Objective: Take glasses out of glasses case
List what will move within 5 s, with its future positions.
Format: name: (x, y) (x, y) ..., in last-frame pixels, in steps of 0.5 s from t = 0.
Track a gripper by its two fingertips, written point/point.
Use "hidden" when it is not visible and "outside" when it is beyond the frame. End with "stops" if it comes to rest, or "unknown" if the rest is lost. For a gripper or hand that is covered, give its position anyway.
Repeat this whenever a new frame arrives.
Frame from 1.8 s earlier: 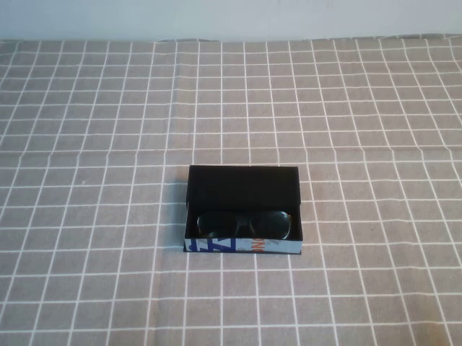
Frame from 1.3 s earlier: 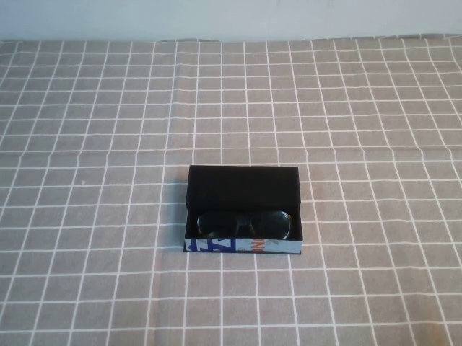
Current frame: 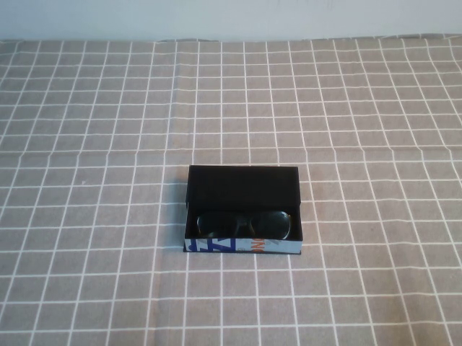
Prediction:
black-framed glasses: (244, 225) (244, 225) (244, 225) (244, 225) (245, 228) (245, 233) (245, 233) (245, 233) (245, 231) (240, 197) (288, 176)
black glasses case with printed front: (243, 210) (243, 210) (243, 210) (243, 210) (244, 213) (245, 218) (245, 218) (246, 218) (246, 217) (249, 217) (250, 213)
robot's right gripper: outside outside outside (407, 209)/(407, 209) (284, 212)/(284, 211) (256, 230)/(255, 209) (249, 230)/(248, 210) (247, 232)/(247, 211) (248, 233)/(248, 223) (243, 210)/(243, 206) (262, 149)/(265, 146)

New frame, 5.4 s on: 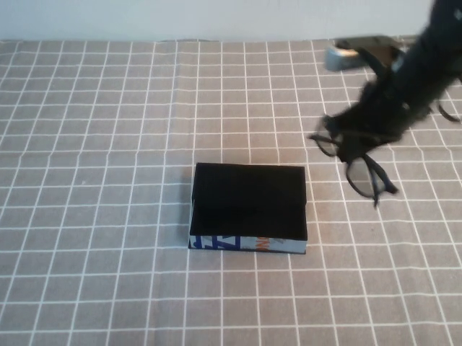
black-framed glasses: (354, 166) (370, 247) (367, 254) stops
robot's right gripper: (346, 156)/(350, 155) (367, 236)/(372, 237) (362, 238)/(385, 240) (436, 230)/(436, 230) outside outside outside outside stops

